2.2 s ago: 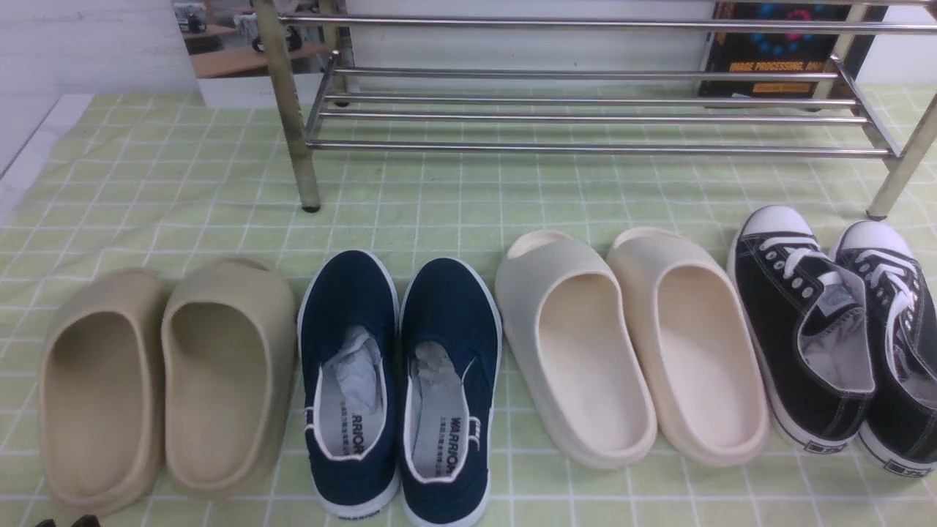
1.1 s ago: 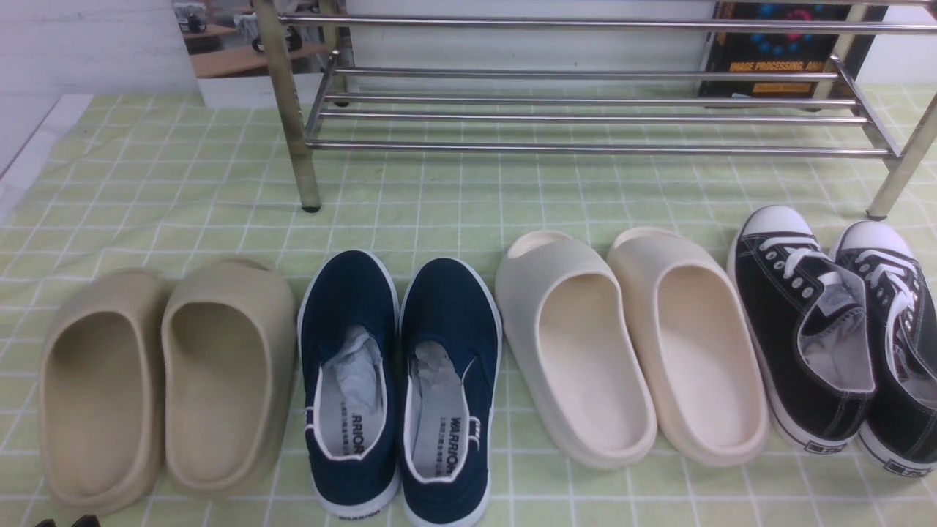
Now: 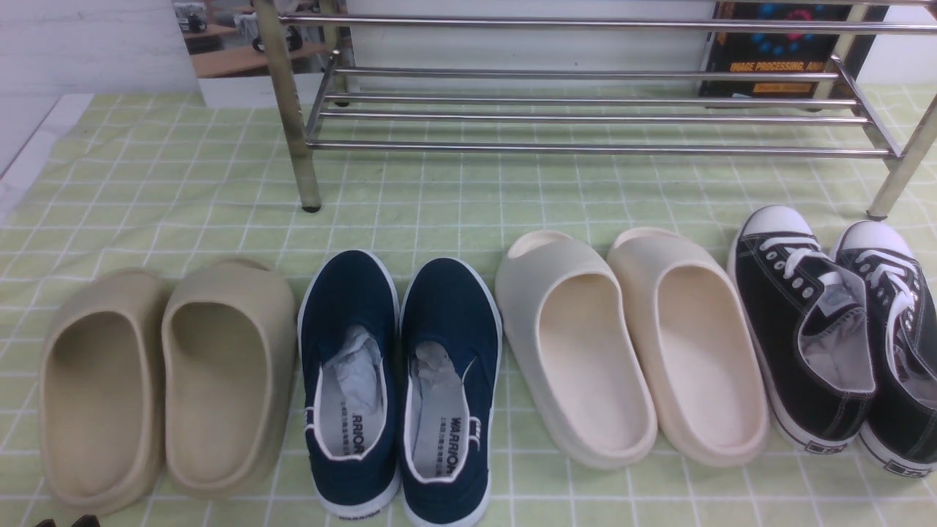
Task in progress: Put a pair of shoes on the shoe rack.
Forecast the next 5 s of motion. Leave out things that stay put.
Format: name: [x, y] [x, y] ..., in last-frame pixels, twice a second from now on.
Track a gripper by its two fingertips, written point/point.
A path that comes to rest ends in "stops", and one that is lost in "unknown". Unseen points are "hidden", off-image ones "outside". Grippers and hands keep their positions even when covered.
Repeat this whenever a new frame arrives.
black lace-up sneaker: [801, 326] [801, 326] [801, 326] [810, 312] [813, 227] [738, 136] [718, 114] stops
black lace-up sneaker: [895, 346] [895, 346] [895, 346] [895, 346] [895, 346] [895, 346] [895, 346] [895, 346] [895, 346] [902, 317] [870, 226]
robot's right gripper: outside outside [816, 334]/[877, 326] [785, 358]/[787, 358] [803, 238]/[805, 237] [722, 144]/[724, 144] [686, 112]/[697, 109] [723, 83]/[772, 68] [863, 332]/[930, 329] [882, 363]/[892, 363] [879, 193]/[888, 192]

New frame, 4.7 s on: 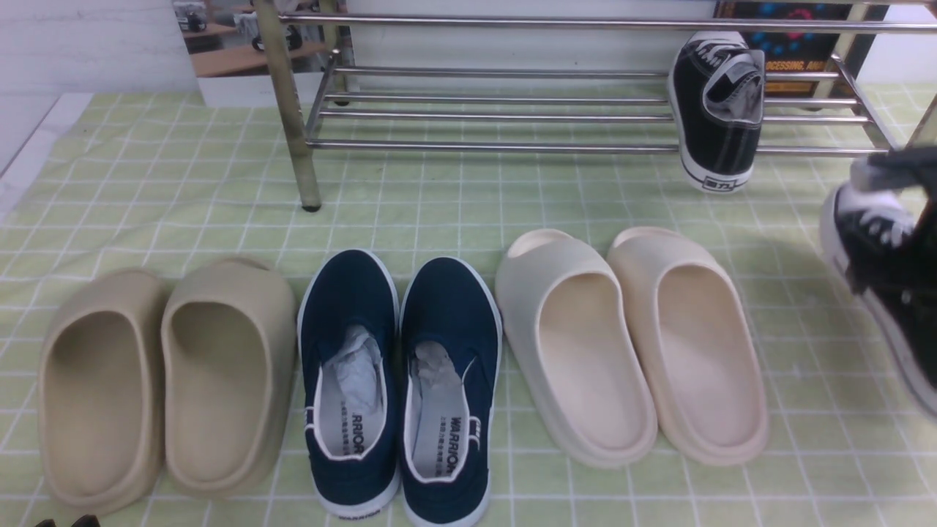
black lace-up sneaker: [906, 299] [846, 178] [813, 124] [807, 118] stops
robot's right gripper: [913, 320]/[923, 319] [835, 164]/[843, 163] [796, 132]/[803, 132] [780, 111]/[828, 107] [836, 131]/[857, 129] outside outside outside outside outside outside

